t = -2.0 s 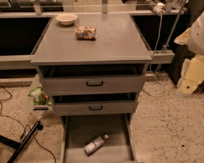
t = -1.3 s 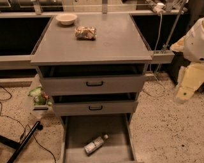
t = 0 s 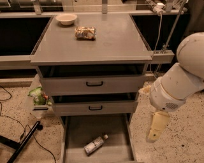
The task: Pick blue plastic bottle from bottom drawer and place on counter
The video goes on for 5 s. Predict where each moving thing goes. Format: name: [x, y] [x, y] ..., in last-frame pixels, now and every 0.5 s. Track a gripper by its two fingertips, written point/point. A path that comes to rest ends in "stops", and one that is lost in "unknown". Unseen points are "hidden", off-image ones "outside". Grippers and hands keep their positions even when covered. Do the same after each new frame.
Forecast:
robot gripper: [139, 91]/[150, 141] [129, 103]/[136, 147] [123, 107]/[127, 147] [121, 107]/[123, 145] [121, 108]/[122, 145] [123, 113]/[119, 148] [121, 117]/[113, 150] [114, 119]/[109, 154] [109, 122]/[105, 157] [102, 127]/[98, 160] [98, 128]/[94, 161]

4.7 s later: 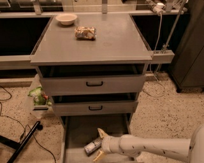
robot gripper: [98, 129]/[94, 161] [97, 128]/[93, 160] [96, 127]/[91, 157] [95, 126]/[91, 155] [95, 126]/[93, 155] [94, 127]/[92, 155] [93, 128]/[92, 155] [93, 129]/[92, 156] [93, 131]/[91, 155] [92, 134]/[91, 153] [91, 138]/[90, 149]

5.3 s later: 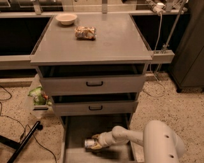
blue-labeled plastic bottle: [97, 143] [98, 140] [97, 134] [97, 132] [97, 131] [96, 122] [94, 108] [93, 98] [93, 94] [90, 68] [91, 54]
robot gripper: [92, 137]/[91, 148] [92, 133]/[92, 145] [91, 128]/[91, 140] [91, 125]/[90, 138] [91, 125]/[90, 138] [89, 116]/[89, 129] [86, 101]/[87, 115] [85, 90]/[86, 105] [84, 86]/[86, 102] [79, 59]/[82, 76] [80, 44]/[83, 62]

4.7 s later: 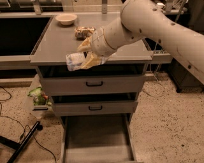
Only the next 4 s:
blue-labeled plastic bottle: [89, 60] [92, 51] [96, 42] [100, 37] [99, 41] [97, 44] [96, 46] [96, 45] [95, 44]
robot gripper: [77, 50]/[81, 68] [81, 42]/[84, 59] [85, 33]/[87, 49] [89, 28]/[91, 44] [90, 32]/[91, 47] [88, 36]/[89, 49] [87, 37]/[89, 50] [87, 36]/[89, 50] [87, 35]/[88, 50]

